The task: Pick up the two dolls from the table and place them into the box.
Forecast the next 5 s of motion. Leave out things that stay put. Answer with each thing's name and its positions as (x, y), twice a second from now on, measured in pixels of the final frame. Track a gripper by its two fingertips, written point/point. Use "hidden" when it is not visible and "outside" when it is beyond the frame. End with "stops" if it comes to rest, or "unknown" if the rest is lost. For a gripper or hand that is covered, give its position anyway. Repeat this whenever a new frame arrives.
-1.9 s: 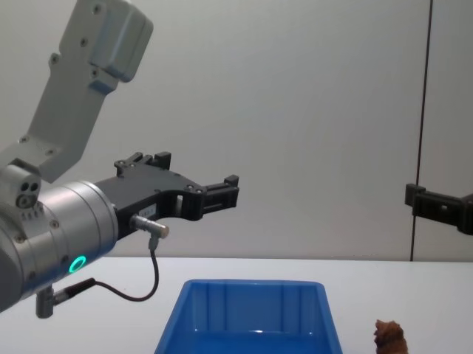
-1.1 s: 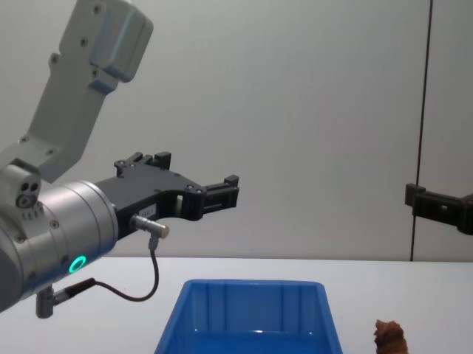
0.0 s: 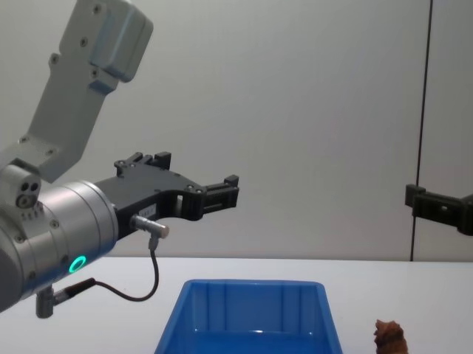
pink toy pig: hidden hidden hidden hidden hidden hidden (469, 339) (446, 307) (416, 268) hidden hidden
robot's right gripper: (407, 198)/(472, 186) (423, 228)/outside (454, 285)/outside (469, 335)/outside outside outside outside (464, 333)/outside (406, 287)/(430, 278) (318, 282)/(340, 272) (232, 303)/(266, 286)

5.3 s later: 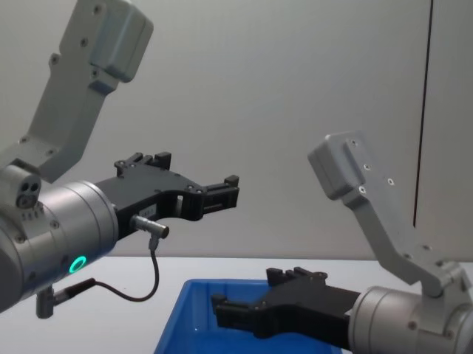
brown toy lion: hidden hidden (390, 339) (390, 339) (390, 339) (390, 339) (388, 337) (375, 303) (333, 262) (273, 296) (248, 327)
robot's right gripper: (216, 307)/(266, 282) (253, 292)/(311, 266) (321, 289)/(383, 266) (370, 311)/(436, 290) (379, 350)/(446, 330) outside outside (374, 330)/(396, 325) (325, 267)/(347, 262) (271, 283)/(303, 273) (253, 282)/(312, 264)

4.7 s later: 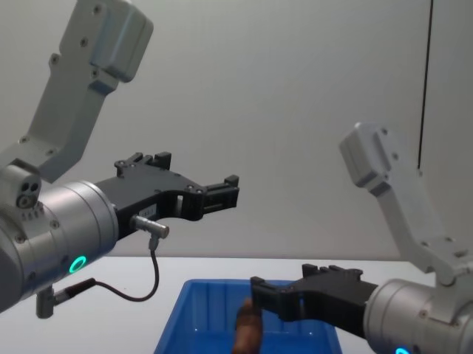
robot's left gripper: (165, 159)/(228, 181) (165, 159)/(228, 181) (165, 159)/(228, 181) (165, 159)/(228, 181) (142, 164)/(206, 184) (94, 192)/(162, 208) (35, 245)/(107, 257) (6, 292)/(80, 300) (13, 314)/(84, 320) (22, 325)/(88, 332) (24, 335)/(89, 344)
robot's right gripper: (255, 289)/(299, 276) (269, 269)/(332, 251) (342, 258)/(410, 244) (378, 262)/(450, 249) (390, 263)/(463, 251) (394, 263)/(467, 251) stops

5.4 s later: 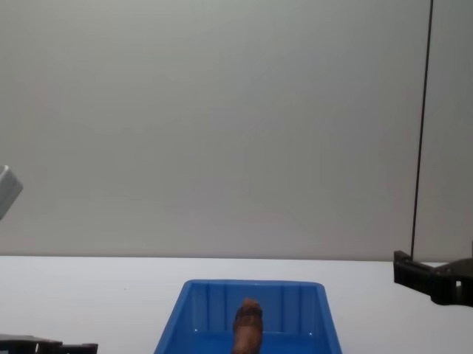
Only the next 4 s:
blue round toy: hidden hidden hidden hidden (65, 331) (100, 293) (146, 262) (206, 319) hidden
robot's left gripper: (25, 343)/(89, 351) outside outside outside (52, 326)/(58, 327) (92, 271)/(97, 273) (136, 249)/(141, 251) (183, 241)/(193, 246) (224, 237)/(250, 257)

